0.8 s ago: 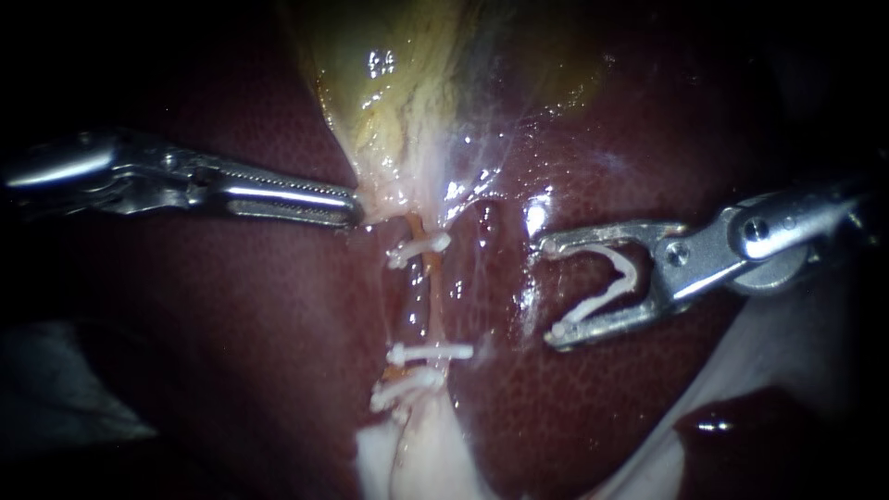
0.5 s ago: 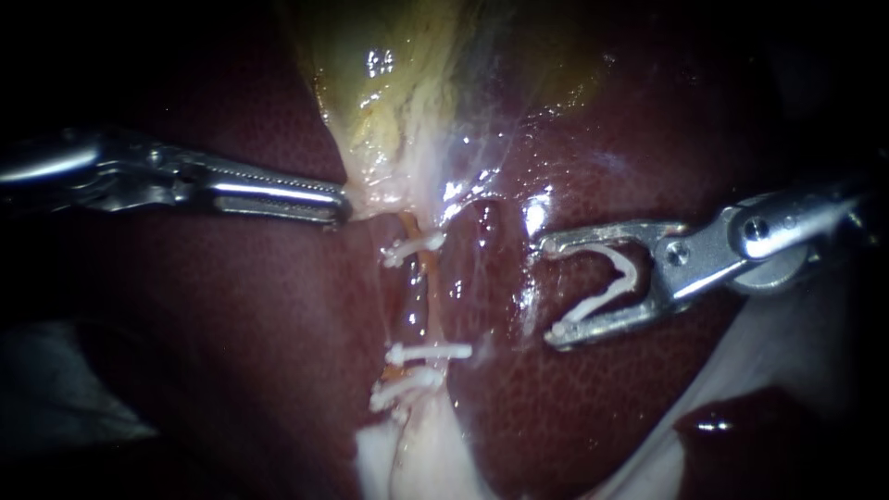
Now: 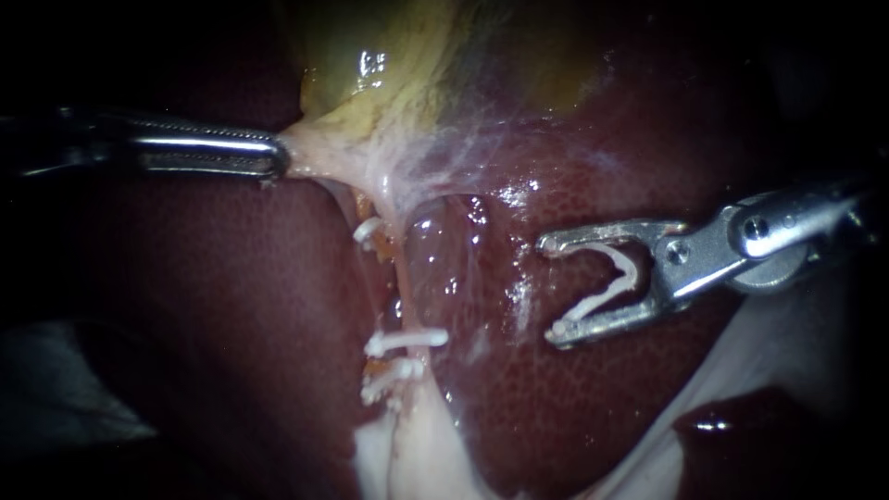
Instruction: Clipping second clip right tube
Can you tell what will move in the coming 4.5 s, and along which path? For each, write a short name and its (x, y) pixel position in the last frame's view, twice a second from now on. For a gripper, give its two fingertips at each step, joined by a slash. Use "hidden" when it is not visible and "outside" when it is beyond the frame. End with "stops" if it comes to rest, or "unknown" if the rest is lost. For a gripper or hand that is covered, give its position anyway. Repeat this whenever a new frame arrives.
white surgical clip: (599, 286) (576, 286) (515, 307) (471, 315) (430, 323) (406, 335) (395, 346) (386, 358) stops
right gripper: (539, 244)/(547, 337) (520, 249)/(524, 342) (467, 275)/(461, 354) (426, 288)/(419, 360) (386, 302)/(379, 366) (357, 319)/(356, 378) (342, 331)/(346, 391) (333, 348)/(338, 396) (332, 362)/(336, 385) (335, 365)/(338, 382)

